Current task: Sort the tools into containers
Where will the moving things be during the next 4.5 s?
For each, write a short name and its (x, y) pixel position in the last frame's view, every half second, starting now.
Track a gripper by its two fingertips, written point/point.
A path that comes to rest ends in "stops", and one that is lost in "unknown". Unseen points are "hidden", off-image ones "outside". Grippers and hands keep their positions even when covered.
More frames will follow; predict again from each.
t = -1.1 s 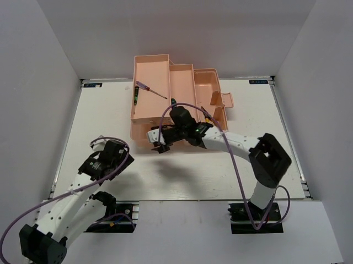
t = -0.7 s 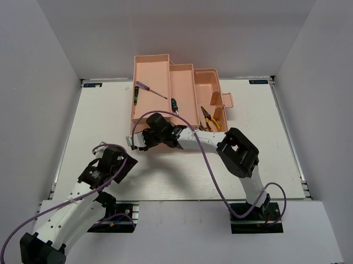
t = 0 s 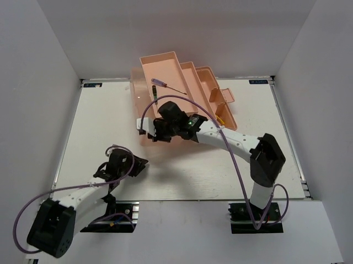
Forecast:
pink plastic toolbox: (179, 102) (179, 103) (179, 102) (182, 100) (186, 97) (193, 96) (195, 99) (195, 100) (198, 100) (199, 100)
purple-handled screwdriver: (167, 86) (178, 80) (188, 78) (193, 78) (200, 78) hidden hidden hidden hidden hidden
thin black-green screwdriver: (155, 97) (173, 97) hidden (184, 102) (190, 98) hidden hidden hidden hidden hidden
stubby green screwdriver: hidden (199, 102) hidden hidden (213, 104) hidden hidden hidden hidden hidden
robot's left gripper: (144, 165)/(147, 161) (145, 141)/(148, 135) (145, 136)/(147, 130) (145, 113)/(147, 108) (150, 95)/(152, 90) (176, 82)/(178, 79) (162, 81)/(166, 78) (166, 118)/(170, 116) (174, 121)/(177, 120) (148, 120)/(162, 116)
robot's right gripper: (153, 138)/(153, 137) (155, 143)/(155, 137) (159, 125)/(159, 125) (237, 67)/(237, 67) (237, 113)/(237, 113) (221, 115)/(221, 115) (233, 112)/(237, 112) (227, 96)/(231, 95) (229, 94)/(234, 93) (231, 98)/(247, 96)

